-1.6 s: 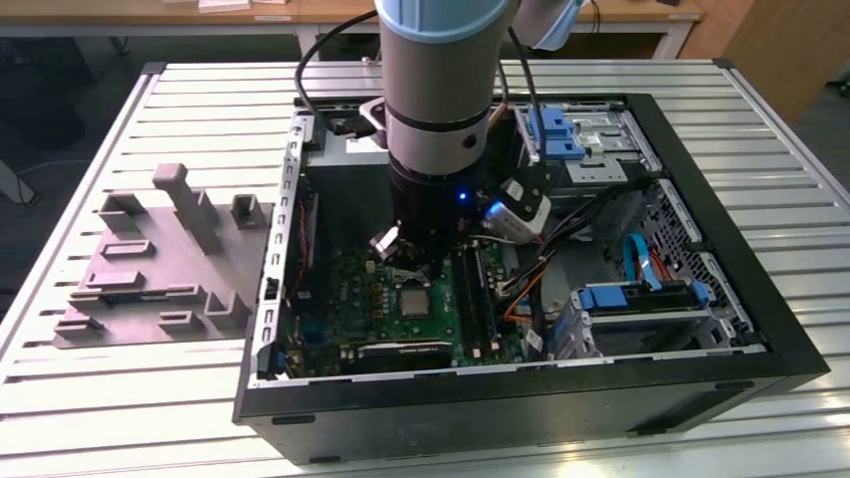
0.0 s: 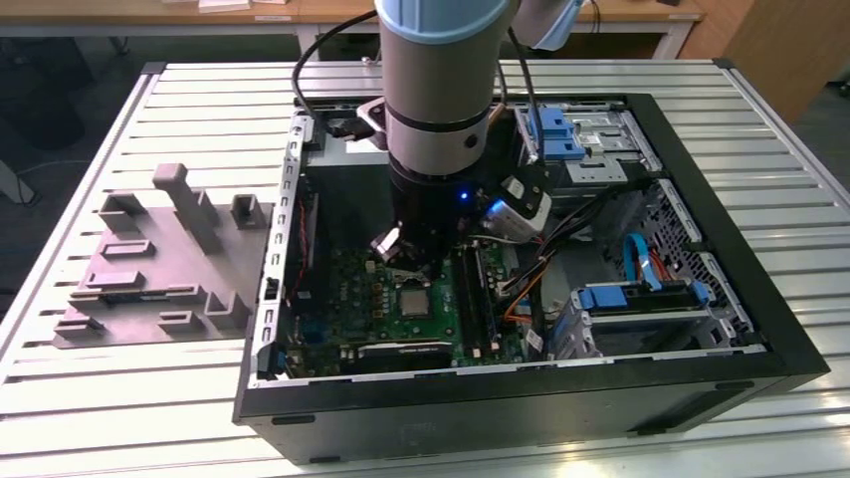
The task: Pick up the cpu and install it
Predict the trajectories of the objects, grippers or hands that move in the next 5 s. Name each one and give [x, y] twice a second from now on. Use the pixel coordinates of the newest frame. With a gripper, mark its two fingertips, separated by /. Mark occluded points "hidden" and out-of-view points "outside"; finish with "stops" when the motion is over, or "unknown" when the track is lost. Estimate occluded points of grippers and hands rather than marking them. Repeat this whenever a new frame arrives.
gripper: [435, 277]/[434, 277] [435, 277]/[435, 277] [435, 269]/[434, 269] [434, 266]/[433, 266] [432, 268]/[432, 268] [432, 268]/[432, 269] [437, 264]/[437, 264] [444, 261]/[443, 261] [445, 253]/[445, 253] [445, 245]/[445, 246] [445, 246]/[445, 246]

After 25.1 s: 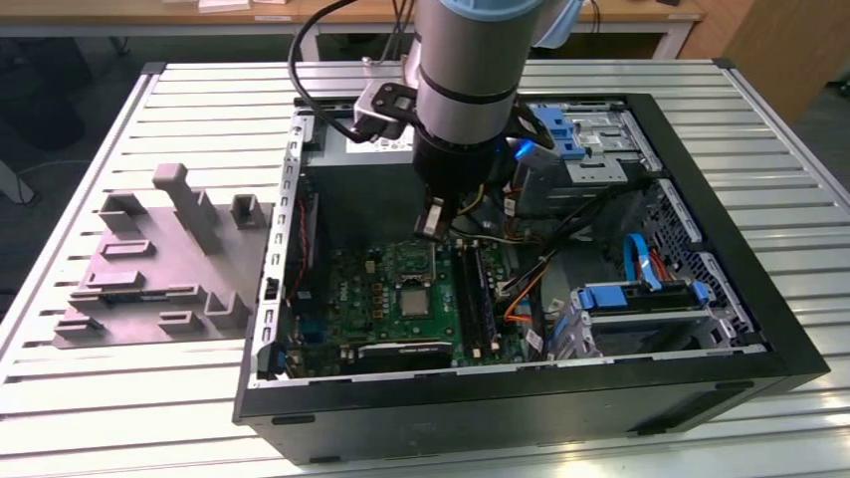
metal CPU socket load plate: [413, 260] [413, 262] [413, 264] [413, 266] [413, 267] [413, 268] [413, 270] [413, 278] [414, 287] [414, 296] [414, 303]
gripper: [441, 241]/[440, 241] [441, 243]/[441, 244] [441, 246]/[441, 246] [441, 248]/[441, 248] [441, 250]/[441, 250] [441, 252]/[441, 253] [441, 256]/[441, 257] [441, 261]/[441, 262] [441, 268]/[441, 268] stops

